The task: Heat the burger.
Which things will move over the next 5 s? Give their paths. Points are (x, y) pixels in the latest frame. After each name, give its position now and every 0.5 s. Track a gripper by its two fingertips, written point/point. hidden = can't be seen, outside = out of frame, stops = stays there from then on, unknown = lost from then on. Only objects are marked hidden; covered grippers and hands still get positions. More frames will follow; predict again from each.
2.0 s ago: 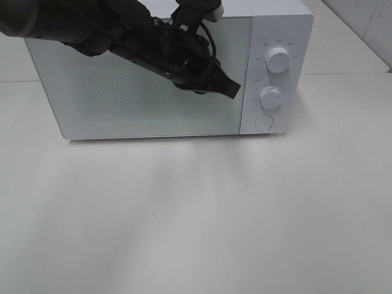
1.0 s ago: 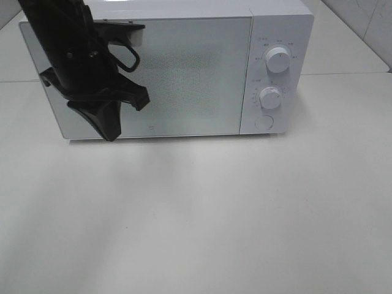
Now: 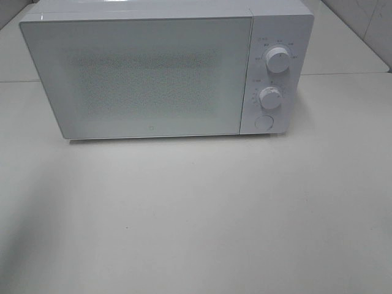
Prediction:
right gripper: outside outside outside outside outside outside (351, 88)/(380, 85) (330, 91)/(360, 89) (301, 100)/(328, 97) (269, 101)/(289, 98) (255, 105)/(273, 103)

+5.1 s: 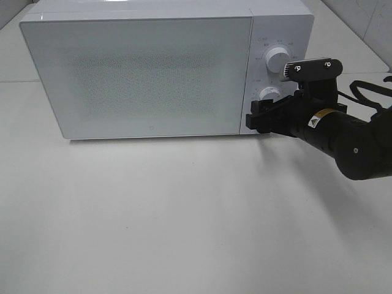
right gripper: (254, 107)/(271, 104) (253, 104)/(276, 102) (251, 99)/(281, 98) (256, 99)/(280, 98) (259, 100)/(278, 99) (261, 98)/(277, 101) (262, 94)/(276, 105) (267, 89)/(270, 109) (263, 89)/(264, 109) (234, 84)/(242, 105) (205, 80)/(221, 101)

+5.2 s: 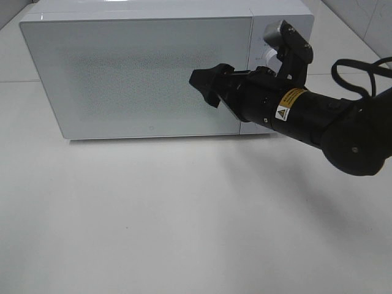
right gripper: (194, 78)/(212, 100) (220, 125)/(240, 129) (257, 150)/(277, 156) (287, 142)/(318, 138) (333, 125)/(360, 120) (382, 116)/(391, 111) outside outside outside outside outside

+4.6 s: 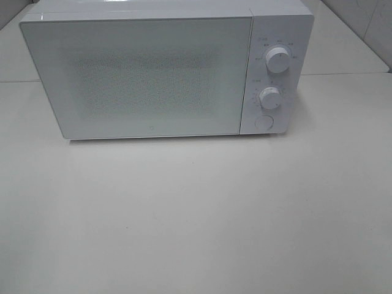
right gripper: outside outside outside outside (348, 95)/(353, 83) (319, 103)/(330, 93) (291, 113)/(305, 106) (264, 131)/(271, 128) (256, 133)/(259, 134) (259, 125)/(262, 128) (258, 123)/(261, 126)

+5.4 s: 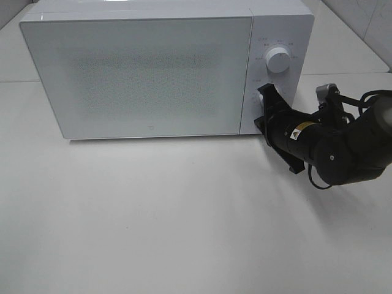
white microwave door: (142, 78) (142, 78) (142, 78) (142, 78) (142, 78) (135, 103) (100, 132) (87, 139) (77, 144) stops
right gripper: (257, 122)/(260, 125) (259, 123)/(261, 126) (260, 123)/(263, 126) (259, 123)/(261, 125) (258, 123)/(261, 125) (258, 123)/(261, 125) (258, 123)/(261, 125) (258, 108)/(261, 110) (256, 99)/(259, 101) (255, 119)/(259, 118) (296, 142)/(301, 141)

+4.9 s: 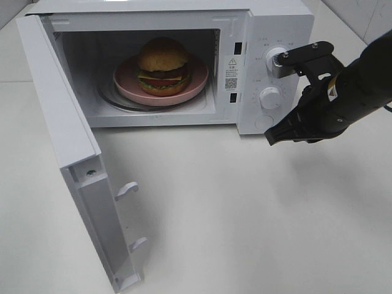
right gripper: (292, 138)/(297, 138) (287, 161)/(292, 160) (268, 172)/(273, 172) (243, 162)/(248, 164) (206, 148)/(219, 154) (175, 132)/(190, 140) (161, 119)/(175, 123) (158, 116)/(170, 112) (161, 117)/(169, 104) (162, 111)/(168, 96) (157, 109)/(164, 93)

